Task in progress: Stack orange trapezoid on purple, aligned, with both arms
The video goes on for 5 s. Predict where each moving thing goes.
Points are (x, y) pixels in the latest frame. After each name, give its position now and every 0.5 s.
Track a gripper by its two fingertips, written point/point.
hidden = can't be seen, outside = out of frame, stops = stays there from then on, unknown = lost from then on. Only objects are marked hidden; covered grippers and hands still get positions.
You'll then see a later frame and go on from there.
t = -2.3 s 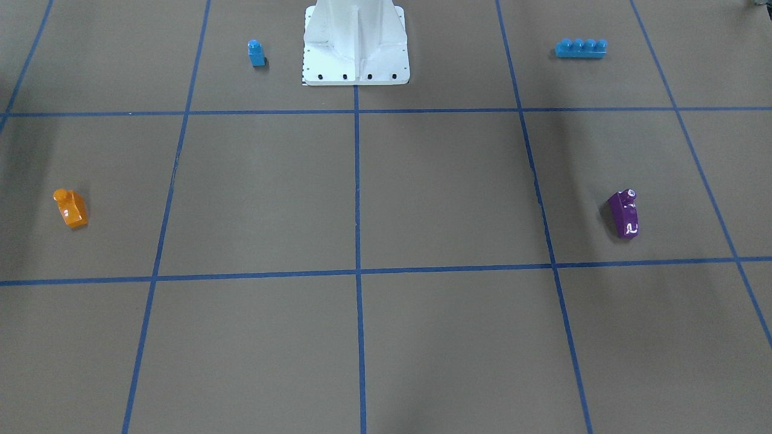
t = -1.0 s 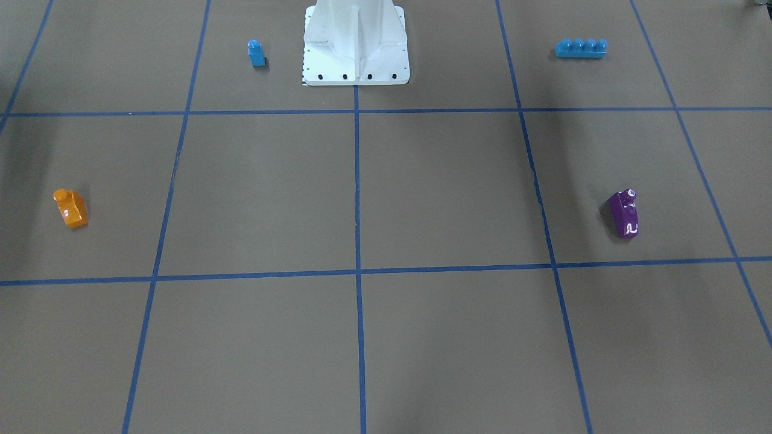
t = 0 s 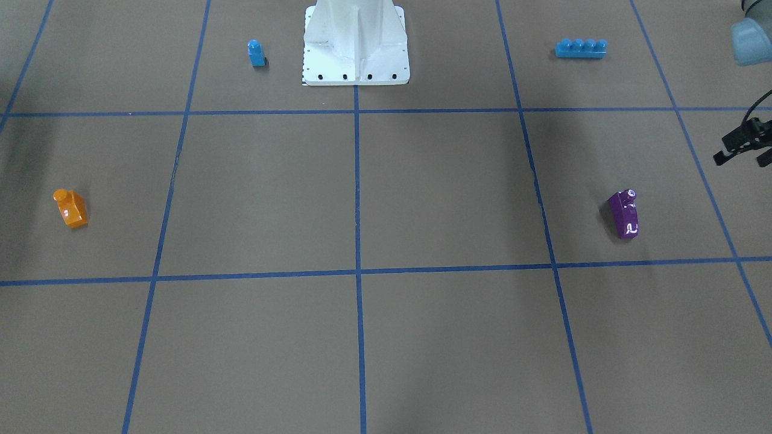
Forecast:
purple trapezoid block: (624, 215) (624, 215) (624, 215) (624, 215) (624, 215) (609, 212) (561, 205) (514, 198) (460, 204) (404, 213) (353, 222)
robot's left gripper: (760, 163)/(720, 161) (678, 183)/(640, 186) (656, 195)/(618, 198) (648, 197)/(611, 201) (636, 199)/(612, 201) (630, 200)/(613, 202) (613, 199)/(599, 200) (532, 182)/(516, 182) (422, 176)/(406, 177) (366, 199)/(350, 200) (362, 206)/(346, 206)

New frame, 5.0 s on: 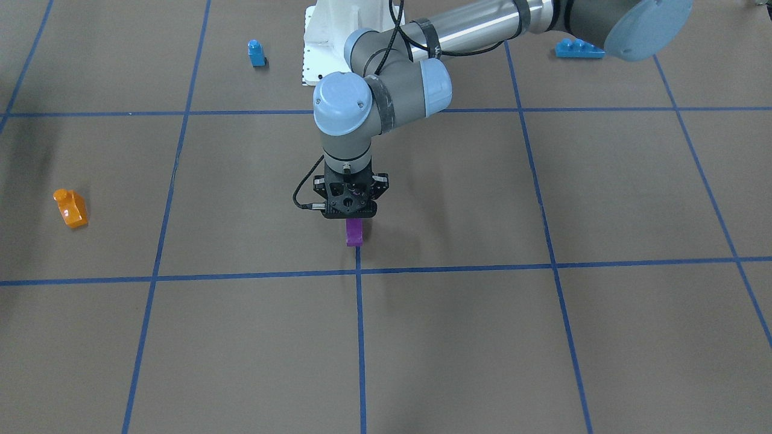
robot's left gripper: (362, 205)/(346, 206) (361, 207)/(346, 207) (362, 206)/(346, 206) (362, 206)/(347, 206) (363, 206)/(347, 206) (366, 206)/(338, 206) (371, 204)/(328, 204) (405, 203)/(360, 202) (450, 198)/(405, 194) stops
robot's right gripper: outside outside outside outside outside outside outside outside (61, 193)/(12, 203) (83, 192)/(37, 205) (88, 193)/(45, 206)

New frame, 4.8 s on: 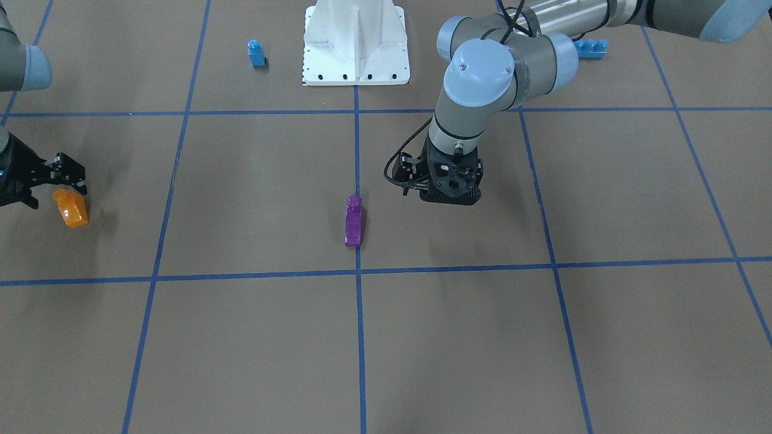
orange trapezoid block: (70, 209) (70, 209) (87, 213) (138, 216) (257, 208) (346, 203) (365, 202) (360, 201) (356, 200) stops
robot's left gripper: (452, 197)/(407, 192) (452, 196)/(407, 192) (463, 198)/(418, 194) (522, 186)/(478, 179) (565, 172)/(521, 165) stops
robot's right gripper: (86, 193)/(41, 206) (87, 194)/(53, 204) (87, 197)/(71, 202) (142, 210)/(125, 213) (269, 199)/(251, 199) (370, 197)/(353, 194) (377, 196)/(361, 193) (369, 192)/(353, 189) (364, 192)/(348, 191) stops

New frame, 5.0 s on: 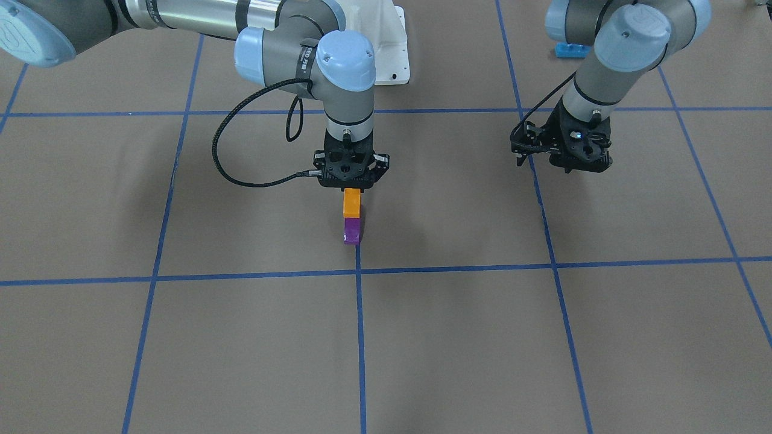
robot's left gripper: (565, 170)/(521, 163) (565, 170)/(521, 164) (564, 170)/(520, 163) (564, 170)/(520, 164) (563, 170)/(519, 163) (562, 170)/(518, 163) (562, 170)/(518, 163) (560, 169)/(516, 163) (568, 169)/(523, 163) (635, 170)/(589, 161) (761, 176)/(714, 164)
robot's right gripper: (362, 192)/(346, 191) (362, 193)/(346, 193) (362, 194)/(346, 194) (362, 194)/(346, 194) (362, 194)/(346, 194) (362, 194)/(346, 194) (367, 193)/(341, 193) (378, 188)/(335, 189) (343, 193)/(296, 192) (189, 215)/(135, 219) (14, 211)/outside

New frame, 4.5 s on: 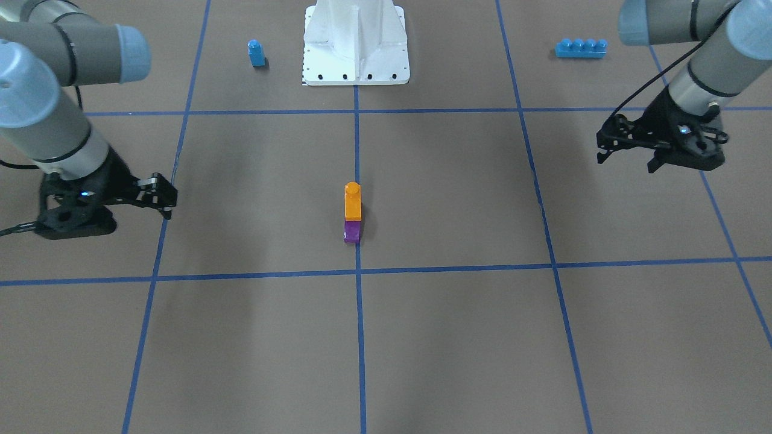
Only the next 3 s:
robot's left gripper: (645, 170)/(599, 161) outside/(725, 165) outside outside outside outside outside
robot's right gripper: (173, 216)/(119, 221) outside outside outside stops

